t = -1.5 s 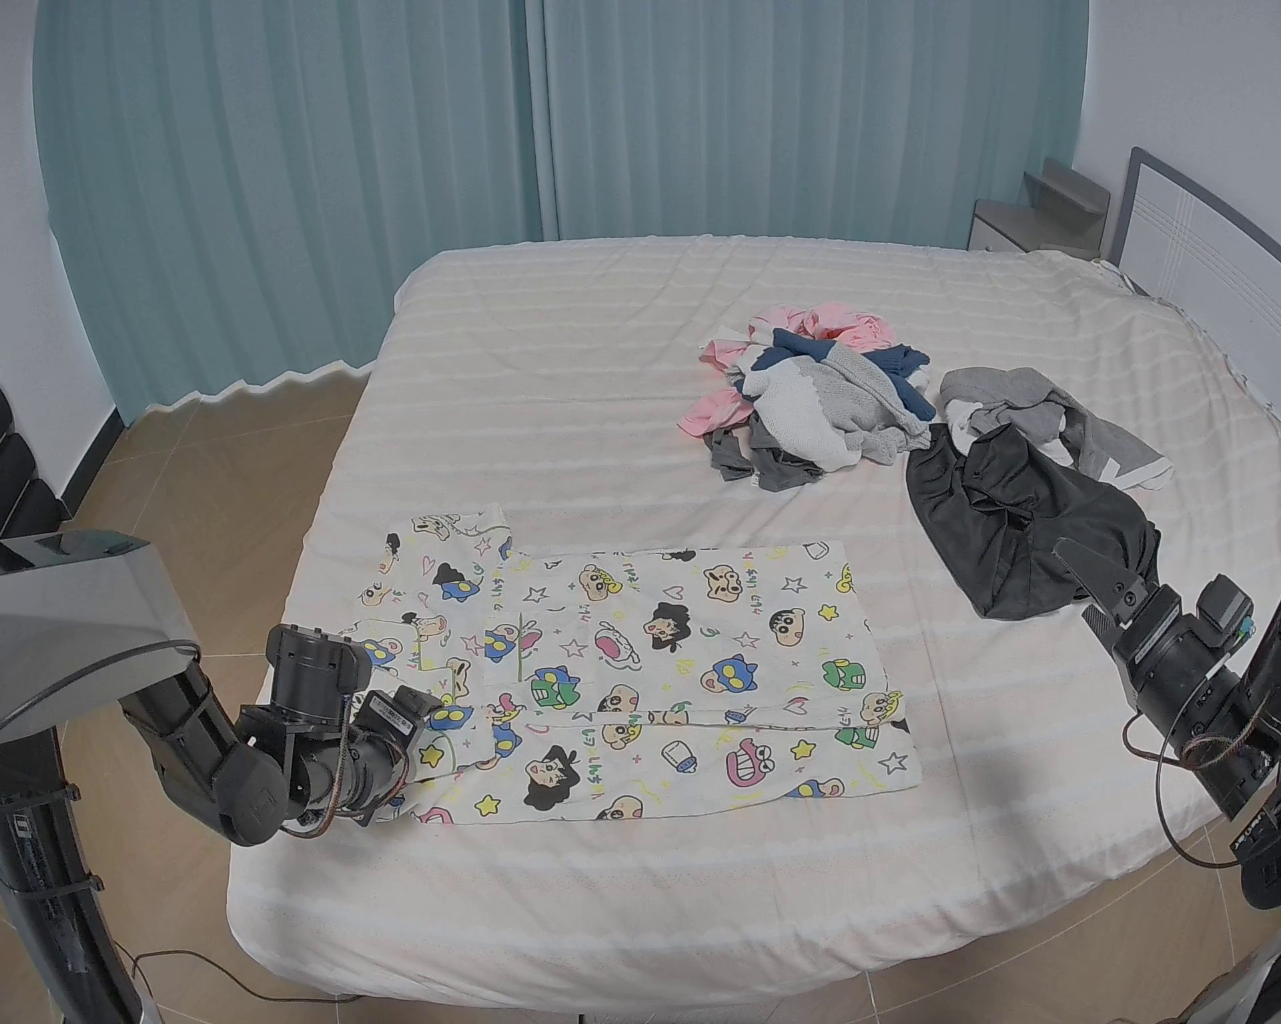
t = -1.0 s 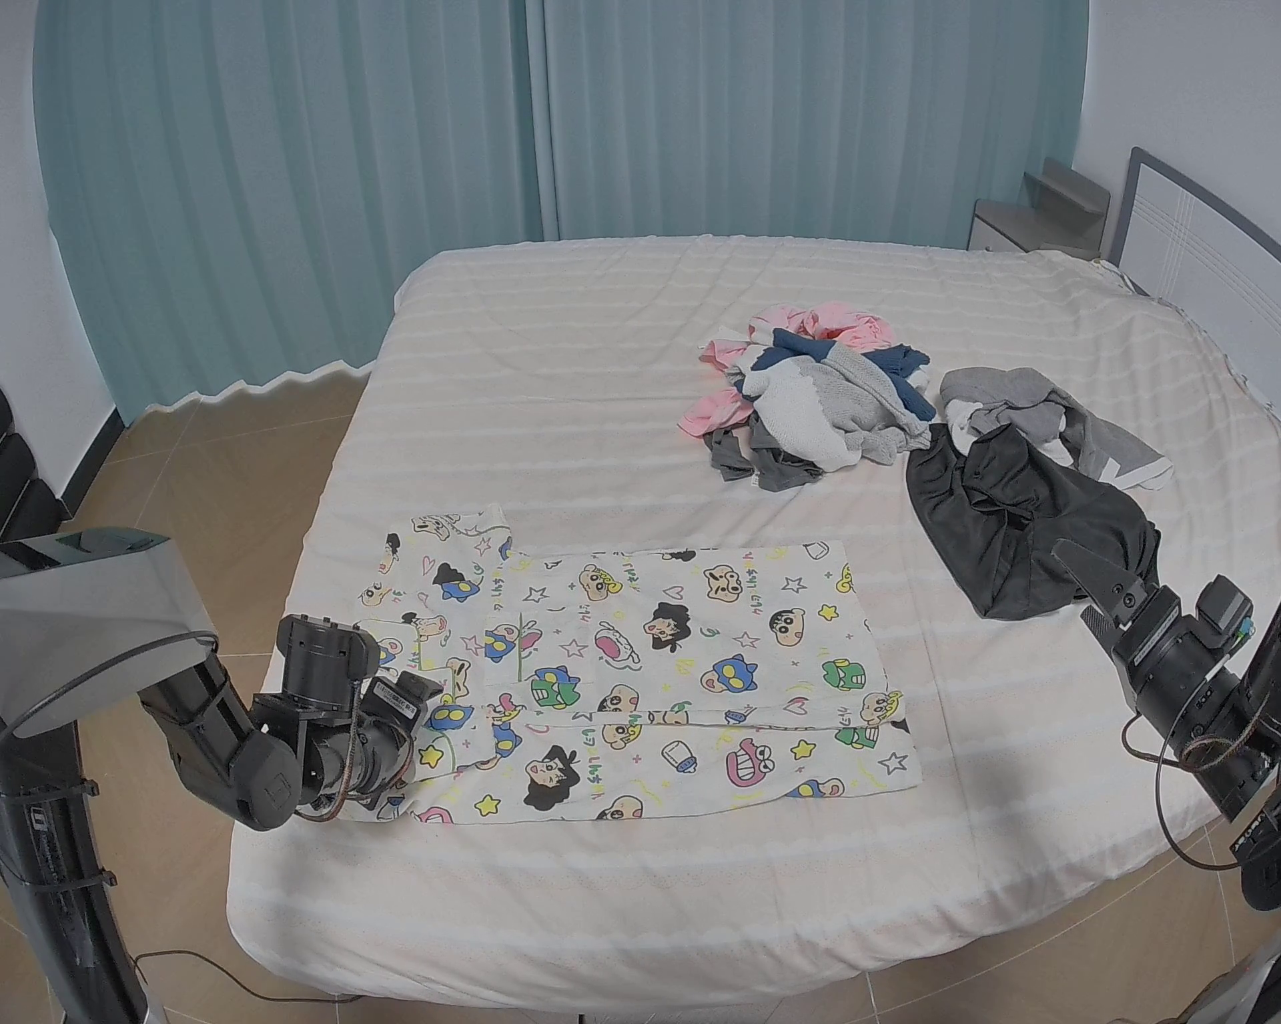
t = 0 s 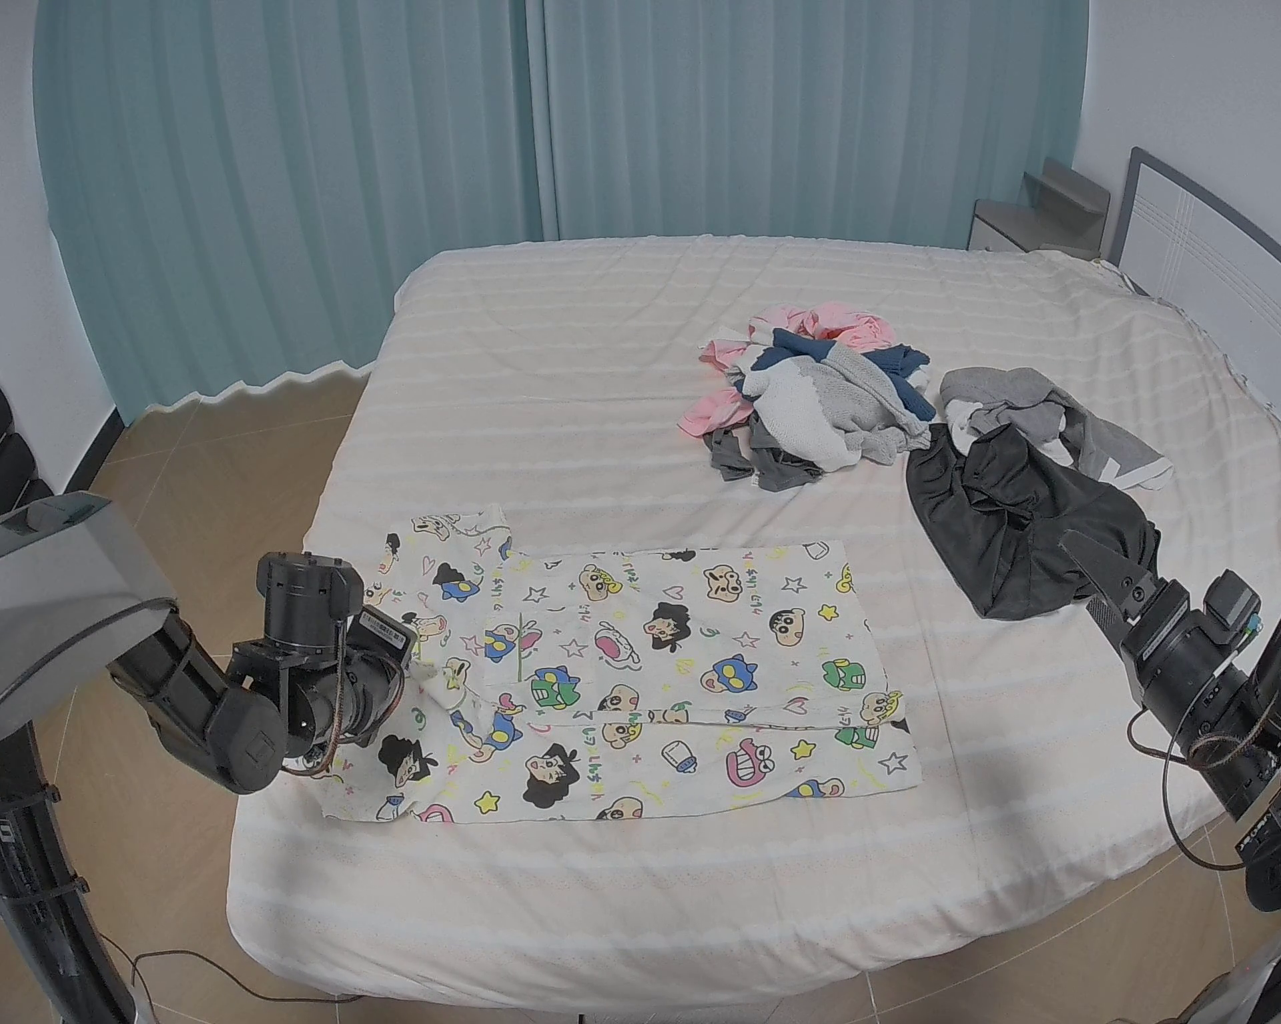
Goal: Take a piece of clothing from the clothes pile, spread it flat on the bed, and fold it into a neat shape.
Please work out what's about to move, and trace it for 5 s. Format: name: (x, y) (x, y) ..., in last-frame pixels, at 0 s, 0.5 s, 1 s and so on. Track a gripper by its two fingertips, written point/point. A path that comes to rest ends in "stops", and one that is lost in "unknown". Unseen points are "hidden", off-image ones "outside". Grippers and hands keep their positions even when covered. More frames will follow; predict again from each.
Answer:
robot's left gripper: (400, 656)/(401, 652) (394, 662)/(397, 658) (405, 727)/(407, 724) (424, 767)/(426, 763) (427, 787)/(430, 783) (423, 816)/(451, 777) (406, 844)/(463, 765) (368, 715)/(458, 667) (382, 703)/(480, 696) (380, 708)/(477, 705) (373, 710)/(470, 712)
robot's right gripper: (1075, 529)/(1097, 594) (1080, 524)/(1100, 590) (1084, 521)/(1103, 587) (1088, 518)/(1106, 584) (1088, 518)/(1106, 584) (1088, 518)/(1106, 585) (1089, 517)/(1107, 584) (1088, 518)/(1106, 585) (1086, 521)/(1105, 587) (1087, 521)/(1106, 588) (1056, 558)/(1077, 618)

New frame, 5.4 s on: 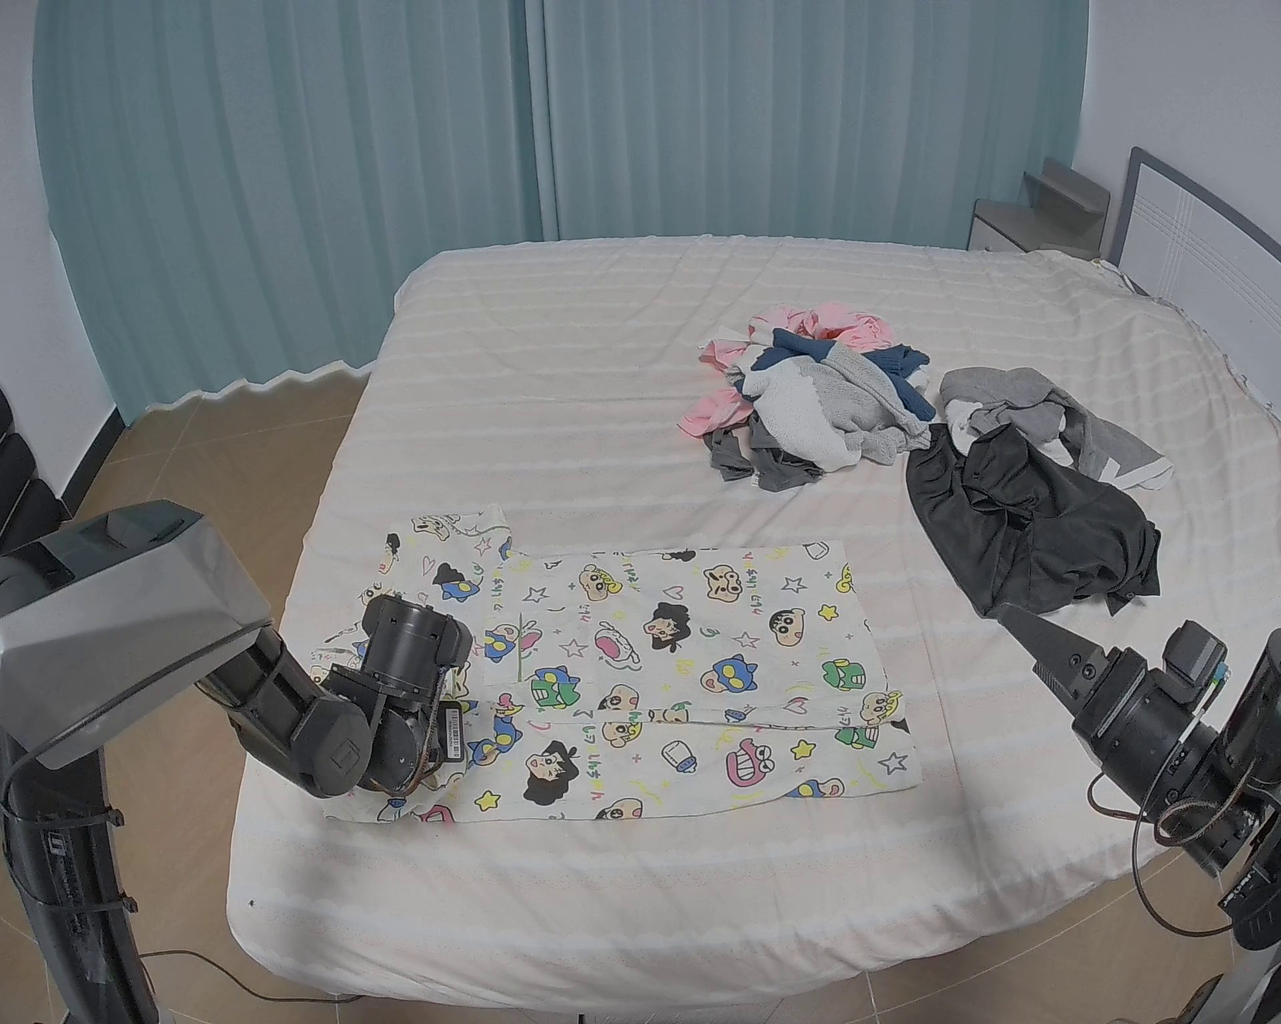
robot's left gripper: (403, 718)/(408, 718) (357, 710)/(361, 710) (315, 753)/(319, 752) (341, 796)/(354, 790) (311, 801)/(395, 757) (318, 726)/(414, 698) (346, 733)/(444, 742) (284, 746)/(380, 757) (276, 768)/(367, 756) (315, 784)/(393, 746) (345, 793)/(403, 736)
robot's right gripper: (1014, 603)/(1043, 655) (1011, 605)/(1041, 657) (1011, 605)/(1041, 657) (1011, 605)/(1041, 657) (1010, 607)/(1041, 659) (1011, 607)/(1041, 659) (1011, 608)/(1042, 660) (1009, 610)/(1040, 662) (909, 659)/(952, 697) (651, 657)/(730, 690) (568, 768)/(662, 785)

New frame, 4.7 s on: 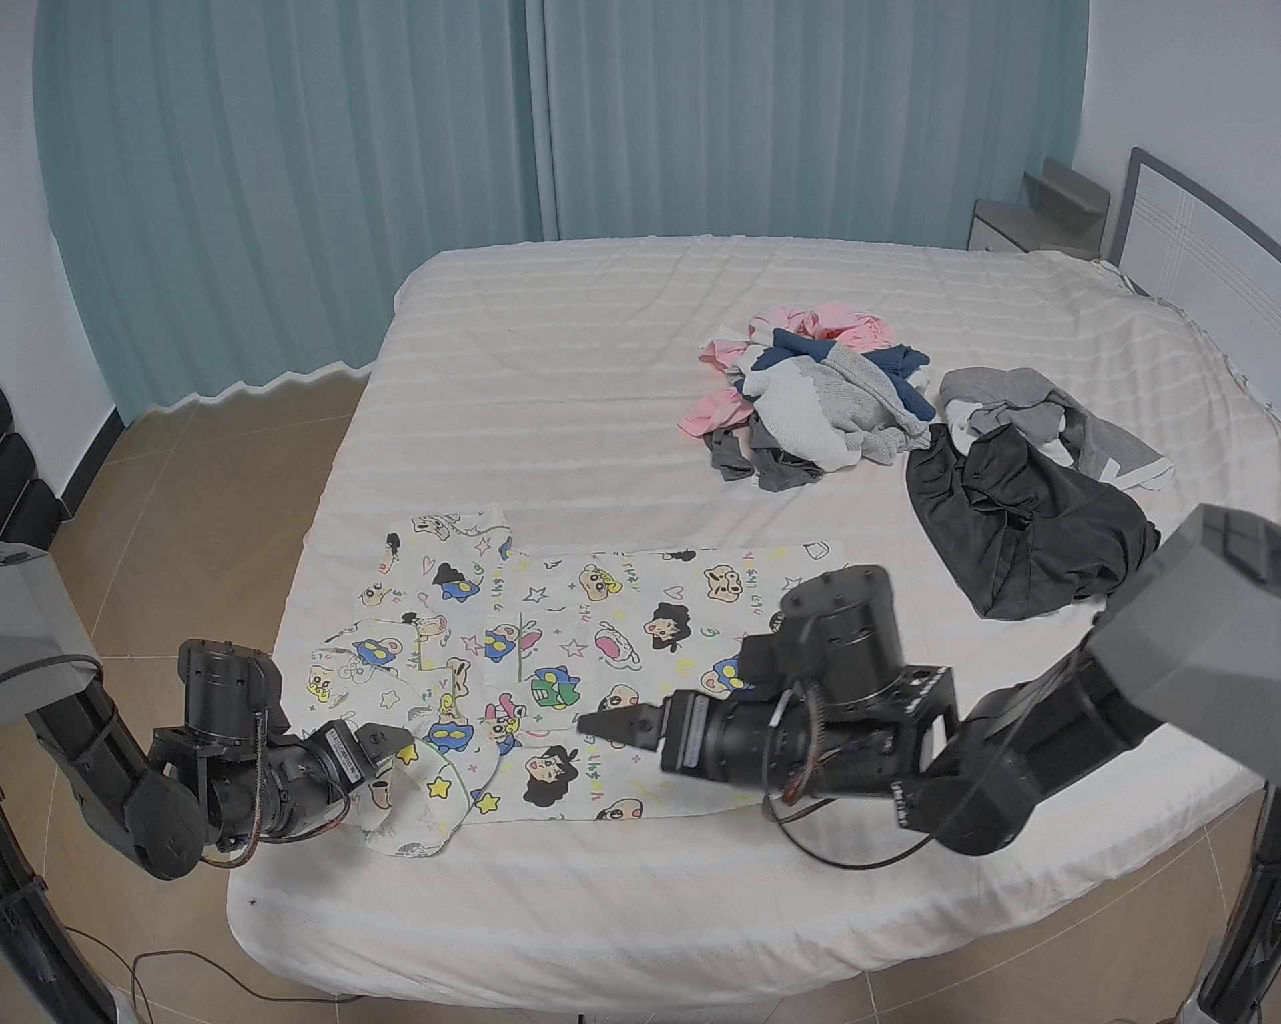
robot's left gripper: (338, 789)/(406, 738) (336, 787)/(390, 730) (320, 794)/(370, 731) (336, 783)/(373, 709) (328, 826)/(372, 751) (335, 832)/(382, 758) (336, 835)/(389, 766) (345, 820)/(398, 753) (368, 776)/(371, 772) stops
robot's right gripper: (575, 717)/(664, 741) (617, 778)/(709, 796) (759, 740)/(831, 786) (806, 744)/(869, 796) (816, 750)/(877, 803) (815, 752)/(876, 804) (815, 752)/(876, 804) (814, 741)/(873, 794) (824, 713)/(879, 770) (846, 745)/(849, 747) (870, 757)/(873, 760)

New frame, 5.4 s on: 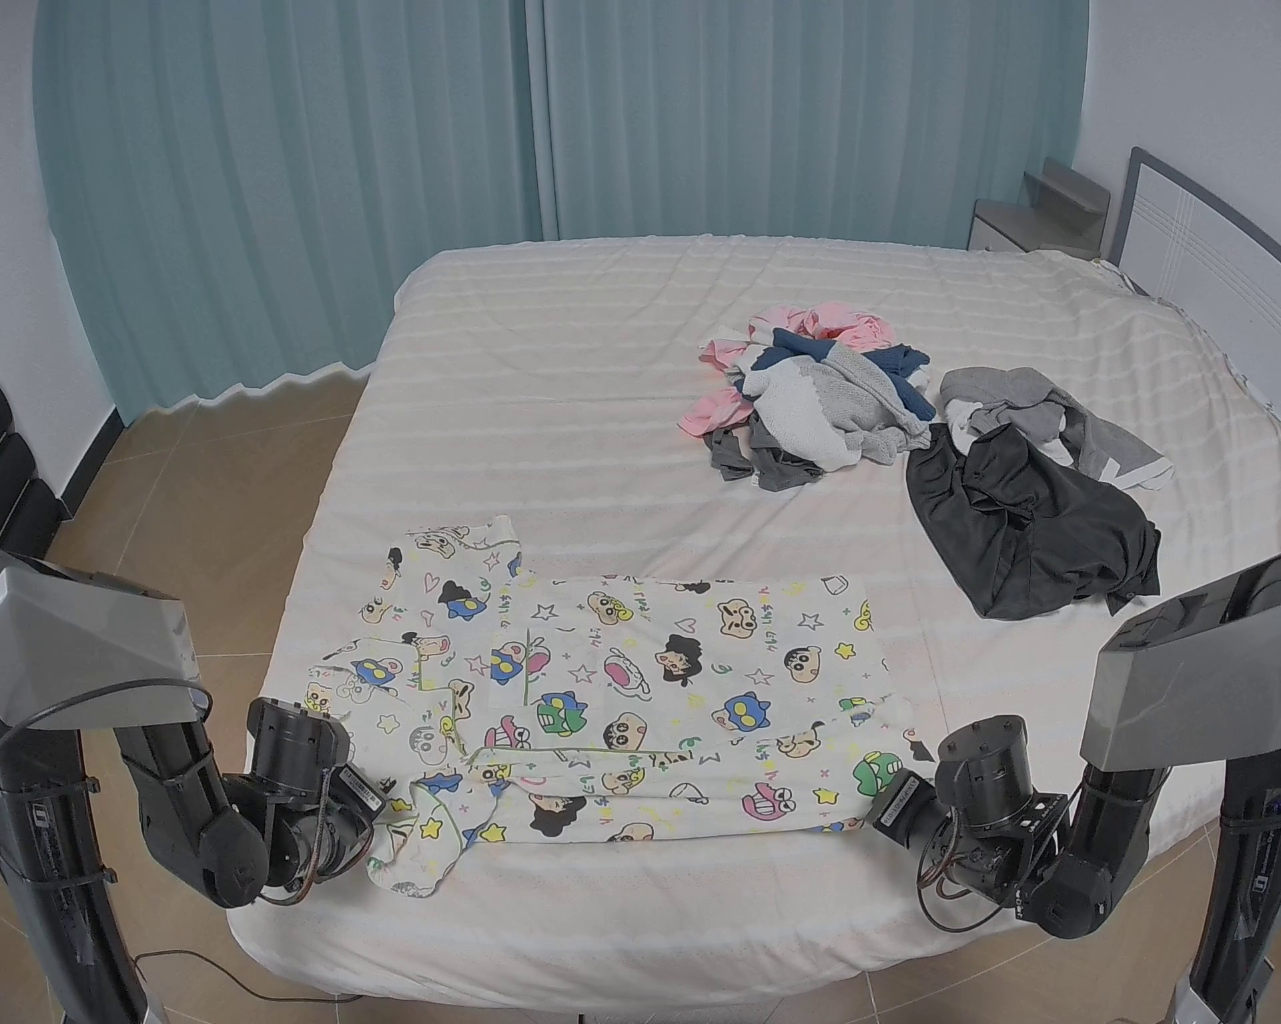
white cartoon-print pajama shirt: (611, 708) (611, 732) (611, 747) stops
robot's left gripper: (359, 812)/(362, 808) (355, 859)/(358, 855) (352, 876)/(378, 846) (316, 832)/(363, 759) (313, 888)/(384, 849) (385, 936)/(447, 884) (390, 893)/(452, 837) (403, 898)/(465, 842) (409, 893)/(484, 851) (415, 903)/(490, 863) (448, 874)/(453, 872)
robot's right gripper: (879, 789)/(882, 791) (896, 829)/(899, 831) (883, 826)/(914, 844) (915, 751)/(973, 799) (981, 658)/(1023, 718) (973, 658)/(1013, 717) stops

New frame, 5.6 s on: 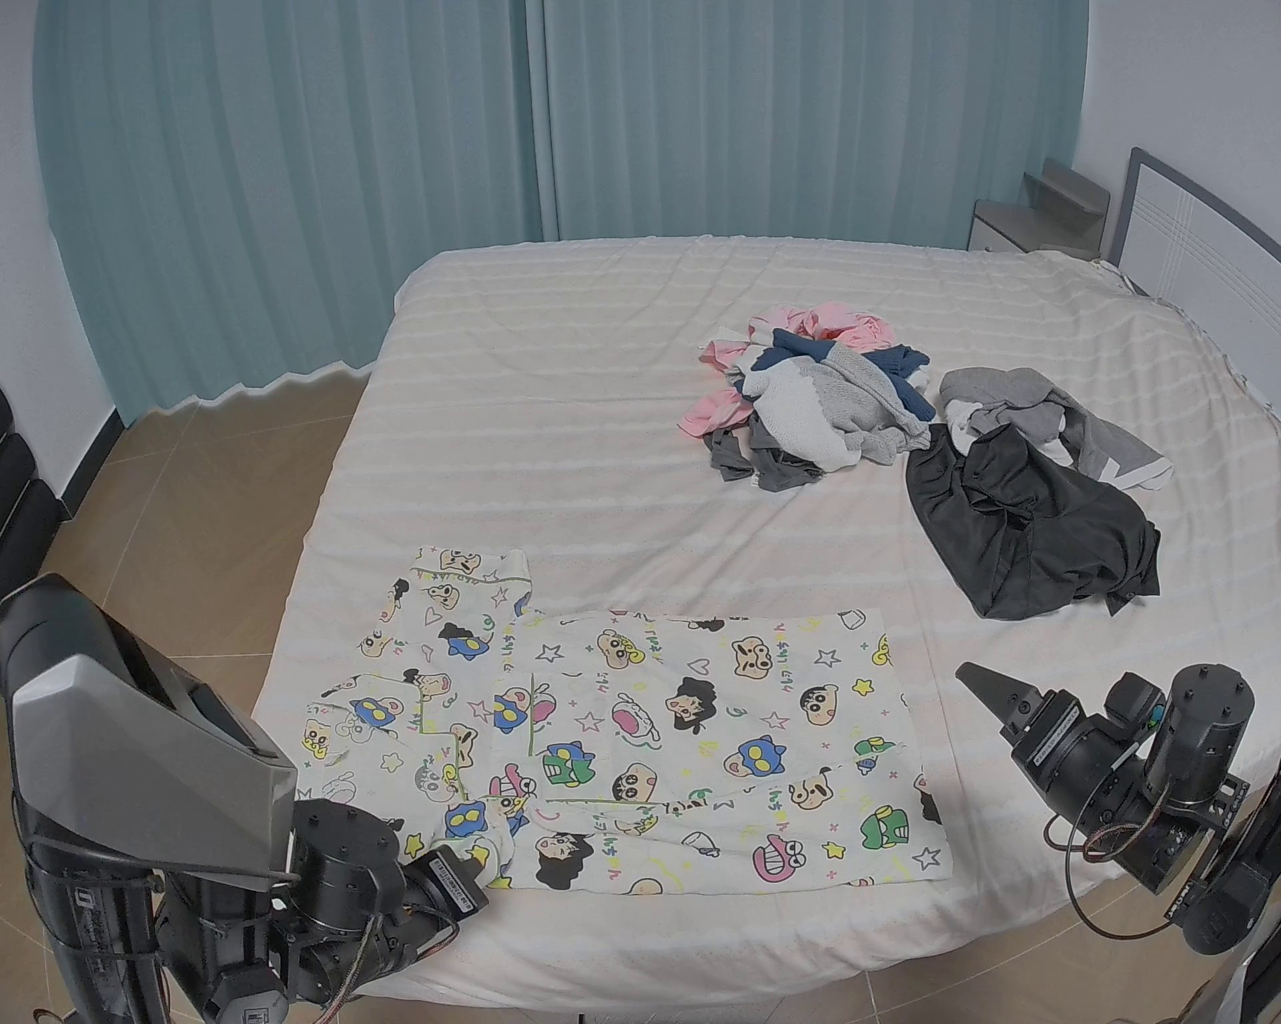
robot's left gripper: (470, 864)/(474, 862) (466, 858)/(469, 856) (464, 887)/(486, 877) (387, 841)/(460, 800) (329, 865)/(398, 834) (344, 878)/(411, 846) (357, 845)/(405, 820) (357, 812)/(359, 810) (354, 786)/(357, 784) (340, 773)/(342, 771) (334, 735)/(336, 733)

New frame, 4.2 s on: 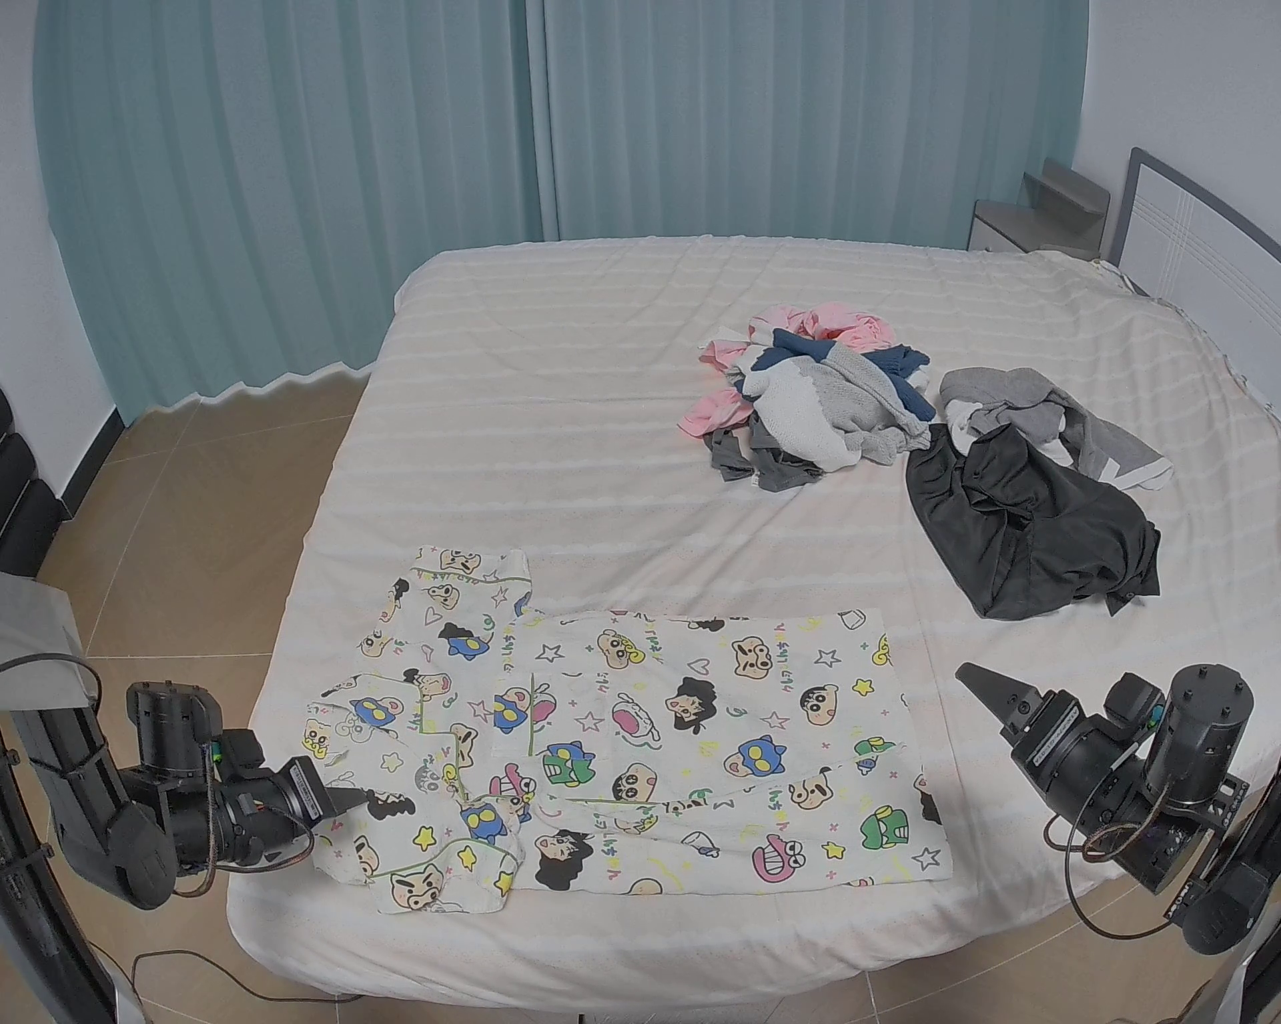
white cartoon-print pajama shirt: (606, 748) (605, 744) (605, 744) (605, 746) (605, 758) (605, 820) stops
robot's left gripper: (355, 794)/(357, 792) (331, 743)/(333, 740) (341, 746)/(343, 744) (320, 777)/(365, 722) (295, 749)/(330, 684) (280, 717)/(314, 654) (284, 634)/(335, 589) (338, 619)/(400, 600) (370, 657)/(430, 640) (402, 664)/(405, 663) (386, 657)/(389, 656)
robot's right gripper: (969, 660)/(1009, 719) (967, 662)/(1008, 721) (967, 665)/(1008, 723) (979, 659)/(1019, 719) (974, 654)/(1019, 707) (954, 645)/(1001, 695) (924, 650)/(976, 693) (916, 659)/(971, 700) (916, 669)/(972, 708) (879, 673)/(941, 698) (831, 651)/(897, 671)

